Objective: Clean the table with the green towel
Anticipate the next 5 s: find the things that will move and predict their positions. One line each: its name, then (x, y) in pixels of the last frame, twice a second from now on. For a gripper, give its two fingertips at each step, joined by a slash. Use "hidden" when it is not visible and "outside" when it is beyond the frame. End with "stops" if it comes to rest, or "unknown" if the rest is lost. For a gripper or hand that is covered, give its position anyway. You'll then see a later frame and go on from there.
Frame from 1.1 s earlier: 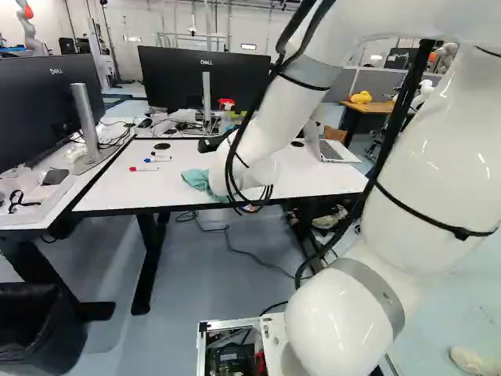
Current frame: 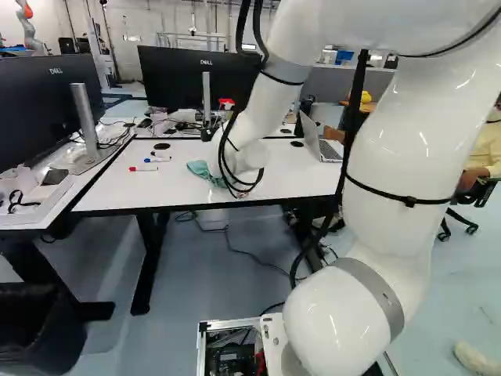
green towel: (210, 174) (211, 173) (213, 172) (215, 171) (222, 168) (230, 165) (236, 163) (245, 161) (256, 161) (268, 161) (279, 161)
robot's right gripper: (213, 173)/(218, 172) (213, 168)/(219, 167) (216, 170)/(221, 168) (219, 168)/(224, 167) (224, 165)/(229, 164) (235, 163)/(240, 162) (240, 160)/(245, 159) (248, 159)/(253, 159) (259, 159)/(264, 159) (270, 159)/(275, 159) (281, 158)/(286, 159)

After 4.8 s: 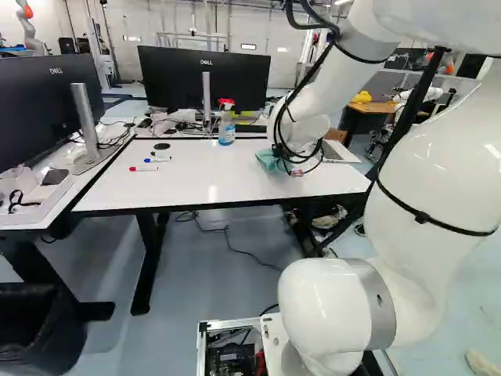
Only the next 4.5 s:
green towel: (275, 161) (286, 161) (288, 165) (290, 169) stops
robot's right gripper: (277, 158)/(282, 159) (288, 158)/(293, 159) (288, 158)/(297, 159) (279, 156)/(308, 158) (278, 156)/(308, 159) (275, 157)/(305, 160) (270, 160)/(301, 162) (263, 165)/(295, 166) (259, 169)/(292, 169) (257, 171)/(291, 171)

